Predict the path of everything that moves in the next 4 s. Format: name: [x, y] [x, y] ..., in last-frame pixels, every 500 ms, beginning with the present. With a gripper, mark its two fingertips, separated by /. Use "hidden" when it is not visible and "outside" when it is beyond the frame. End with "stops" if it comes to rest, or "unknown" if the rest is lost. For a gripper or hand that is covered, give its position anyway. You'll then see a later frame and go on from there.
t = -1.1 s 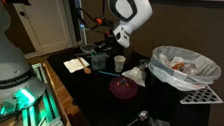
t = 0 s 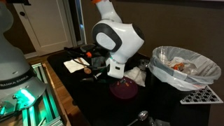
metal tongs with black tips: [101, 82] [101, 86] [101, 90] [102, 94] [104, 94] stops
gripper: [95, 81]/[98, 79] [96, 89]/[98, 87] [96, 93]/[99, 91] [95, 94]/[101, 90] [94, 86]/[102, 79] [92, 77]/[99, 71] [92, 52]/[95, 48] [106, 30]/[102, 29] [110, 28]/[104, 27]

